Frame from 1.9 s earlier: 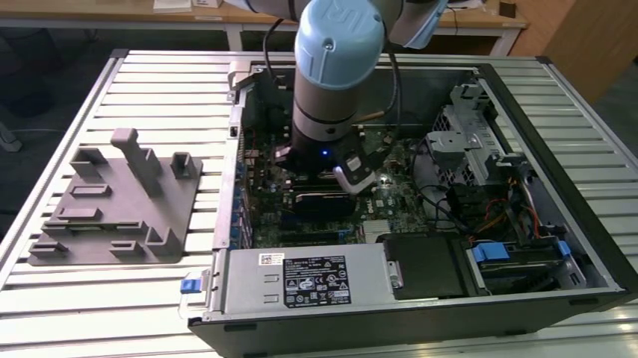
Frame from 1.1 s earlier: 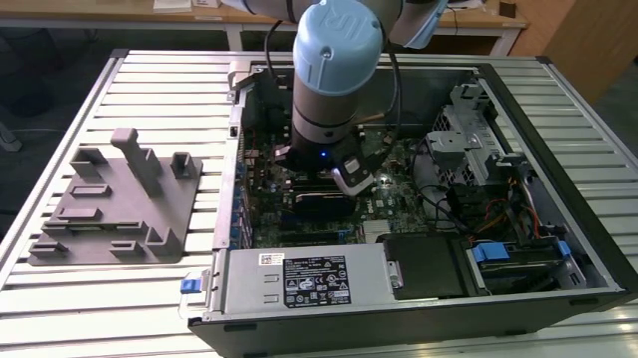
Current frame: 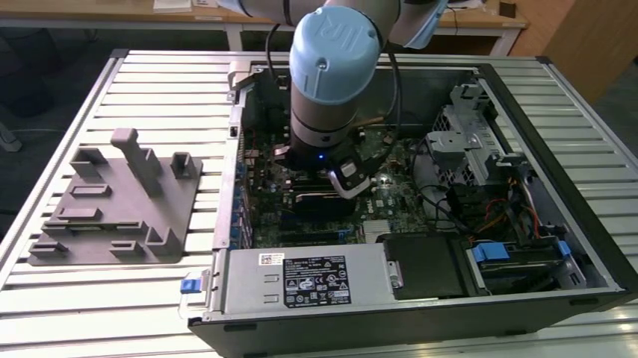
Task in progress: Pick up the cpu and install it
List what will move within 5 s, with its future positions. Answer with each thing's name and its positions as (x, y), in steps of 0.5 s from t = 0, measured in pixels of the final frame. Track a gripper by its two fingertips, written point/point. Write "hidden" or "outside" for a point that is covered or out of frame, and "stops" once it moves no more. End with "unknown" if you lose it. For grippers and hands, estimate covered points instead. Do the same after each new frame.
gripper: (311, 172)/(310, 172) (311, 172)/(310, 172) (311, 172)/(311, 172) (311, 168)/(311, 168) (312, 164)/(312, 164) (314, 165)/(314, 165) (317, 170)/(316, 170) (321, 171)/(321, 171) (325, 168)/(325, 168) (328, 164)/(328, 164) (330, 159)/(330, 159)

